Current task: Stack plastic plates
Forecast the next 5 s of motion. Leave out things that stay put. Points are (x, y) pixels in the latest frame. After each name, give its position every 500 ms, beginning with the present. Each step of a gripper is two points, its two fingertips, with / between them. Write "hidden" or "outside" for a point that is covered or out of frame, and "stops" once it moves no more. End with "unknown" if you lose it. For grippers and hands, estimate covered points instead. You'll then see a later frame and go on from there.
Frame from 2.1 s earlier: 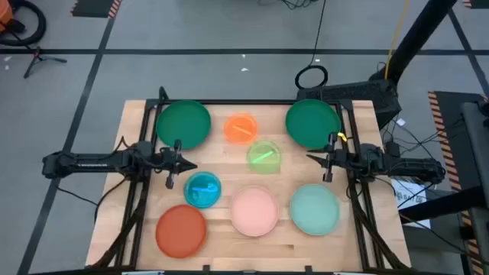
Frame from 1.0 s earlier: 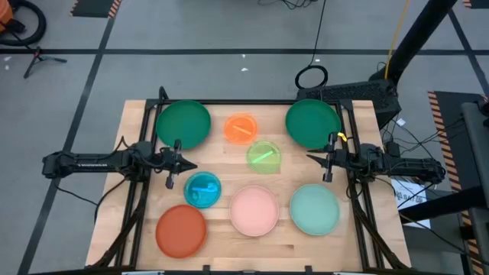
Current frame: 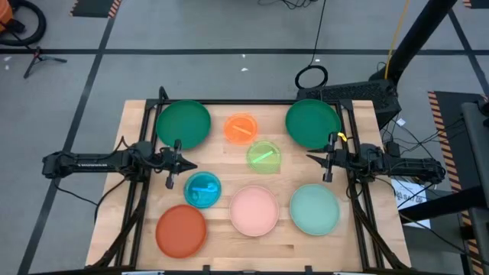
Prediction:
robot's left gripper: (198, 167)/(197, 168) (198, 165)/(198, 165) (198, 156)/(198, 156) (183, 136)/(183, 136) (194, 129)/(194, 129) (234, 128)/(234, 129) (264, 119)/(264, 119) (282, 114)/(282, 114) (284, 119)/(284, 119) (281, 118)/(285, 122) (283, 130)/(281, 137)
robot's right gripper: (306, 156)/(306, 153) (306, 156)/(306, 153) (311, 145)/(311, 143) (306, 144)/(307, 141) (296, 140)/(297, 137) stops

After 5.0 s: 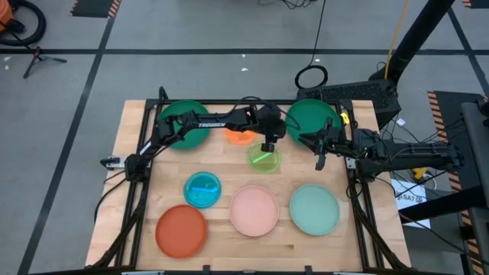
dark green plate: (313, 124) (313, 124) (313, 124) (313, 124) (312, 123) (312, 123) (311, 122) (304, 117) (296, 112) (269, 106) (242, 102)
robot's left gripper: (283, 130)/(281, 137) (290, 130)/(288, 138) (293, 132)/(291, 140) (293, 135)/(292, 143) (292, 133)/(292, 141) (293, 134)/(292, 142) (291, 136)/(291, 143) (291, 139)/(291, 141) (296, 137)/(296, 137) (281, 129)/(281, 129) (248, 122)/(248, 122)
robot's right gripper: (298, 138)/(299, 135) (300, 137)/(301, 134) (300, 137)/(301, 134) (300, 137)/(301, 134) (300, 137)/(301, 134) (300, 137)/(301, 134) (300, 137)/(301, 134) (300, 137)/(301, 134) (300, 137)/(301, 135) (302, 145)/(302, 142) (306, 158)/(305, 154)

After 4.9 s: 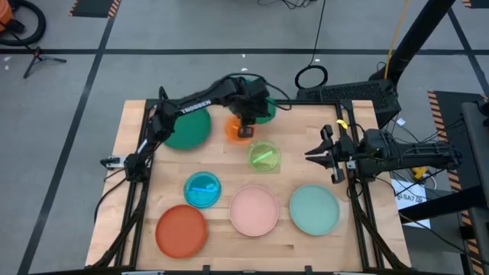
dark green plate: (248, 101) (219, 108) (190, 116) (180, 121) stops
robot's left gripper: (253, 123)/(253, 124) (229, 111)/(229, 112) (203, 127)/(203, 127) (196, 135)/(197, 135) (194, 135)/(195, 137) (194, 136)/(195, 137) (193, 136)/(196, 139) (203, 133)/(207, 141) (201, 133)/(204, 143) (193, 132)/(196, 142) (193, 129)/(196, 139)
robot's right gripper: (306, 158)/(305, 154) (305, 158)/(304, 155) (305, 157)/(304, 154) (305, 157)/(304, 153) (305, 157)/(304, 154) (305, 157)/(304, 154) (304, 157)/(304, 154) (296, 142)/(296, 140) (272, 133)/(273, 131) (250, 138)/(250, 135) (246, 165)/(246, 162)

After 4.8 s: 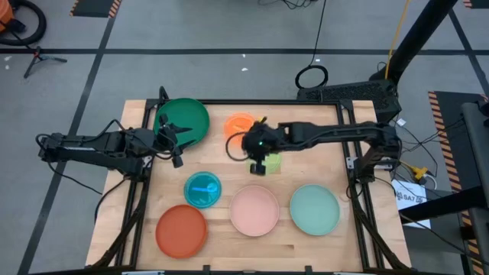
pink plate: (254, 211) (254, 211) (254, 211) (254, 211) (254, 211) (254, 211) (248, 212) (242, 188) (234, 157) (212, 126) (196, 113)
robot's right gripper: (243, 153)/(244, 151) (244, 169)/(244, 166) (242, 175)/(243, 169) (247, 185)/(246, 176) (244, 192)/(244, 183) (244, 191)/(244, 185) (242, 190)/(242, 189) (247, 179)/(247, 179) (243, 131)/(243, 131) (226, 110)/(226, 110) (211, 98)/(211, 98)

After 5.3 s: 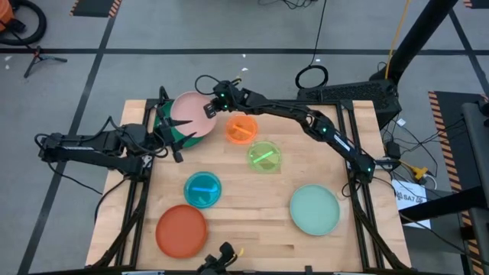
pink plate: (193, 115) (190, 118) (187, 121) stops
pale mint plate: (315, 209) (315, 209) (315, 209) (315, 209) (315, 209) (315, 209) (315, 209) (315, 209) (315, 209) (314, 209) (299, 207)
robot's right gripper: (212, 102)/(212, 102) (210, 103)/(212, 102) (209, 109)/(210, 108) (228, 137)/(230, 134) (258, 178)/(259, 175) (268, 188)/(268, 184) (296, 201)/(297, 200) (311, 192)/(314, 185) (311, 188)/(313, 181) (305, 190)/(307, 184) (307, 187)/(307, 187)

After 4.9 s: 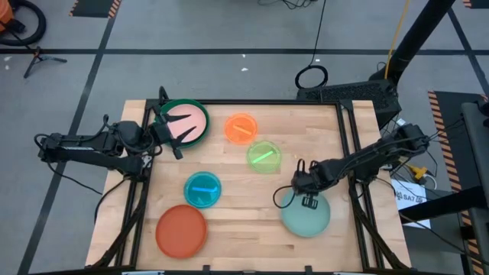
pale mint plate: (306, 211) (273, 192) (238, 144) (213, 115) (206, 116) (199, 117) (194, 119) (189, 121) stops
robot's left gripper: (191, 115)/(196, 126) (192, 116)/(197, 127) (191, 115)/(196, 126) (191, 115)/(196, 126) (191, 115)/(196, 126) (191, 115)/(196, 126) (191, 115)/(196, 126) (192, 115)/(197, 126) (193, 123)/(197, 133) (190, 135)/(194, 144) (192, 140)/(195, 148)
robot's right gripper: (306, 188)/(307, 187) (287, 174)/(287, 174) (256, 133)/(256, 133) (233, 107)/(233, 107) (219, 103)/(220, 103) (216, 105)/(218, 104) (213, 106)/(217, 104) (217, 126)/(220, 123) (237, 166)/(239, 161) (257, 182)/(258, 177) (252, 182)/(253, 177)

